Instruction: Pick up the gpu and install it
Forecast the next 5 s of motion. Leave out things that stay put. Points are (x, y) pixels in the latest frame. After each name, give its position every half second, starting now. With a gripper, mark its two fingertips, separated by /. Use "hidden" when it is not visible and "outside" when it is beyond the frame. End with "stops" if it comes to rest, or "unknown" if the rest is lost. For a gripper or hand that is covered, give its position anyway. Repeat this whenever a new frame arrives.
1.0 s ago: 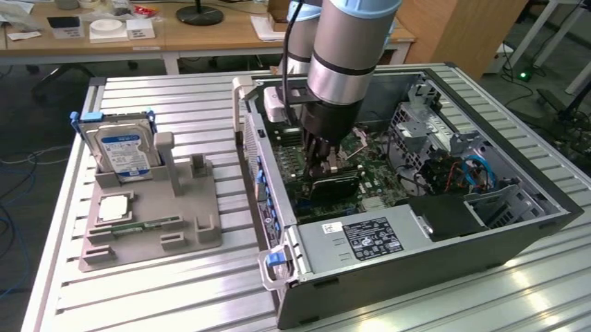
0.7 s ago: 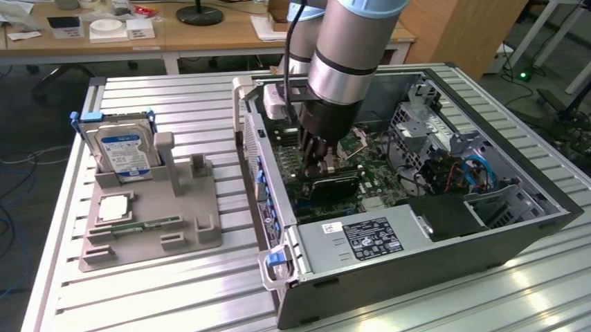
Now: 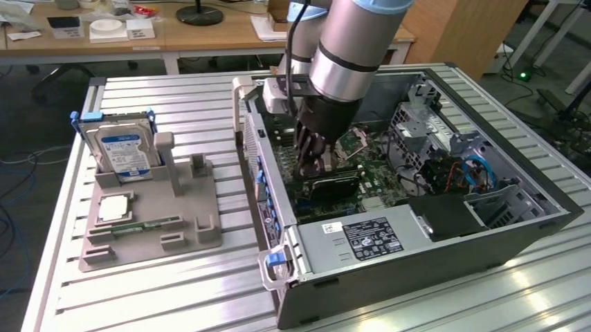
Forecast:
gripper: (298, 180)/(298, 180) (299, 177)/(300, 177) (300, 177)/(300, 178) (298, 177)/(298, 178) (297, 177)/(297, 177) (294, 175)/(294, 176) (289, 175)/(289, 175) (286, 175)/(286, 175) stops

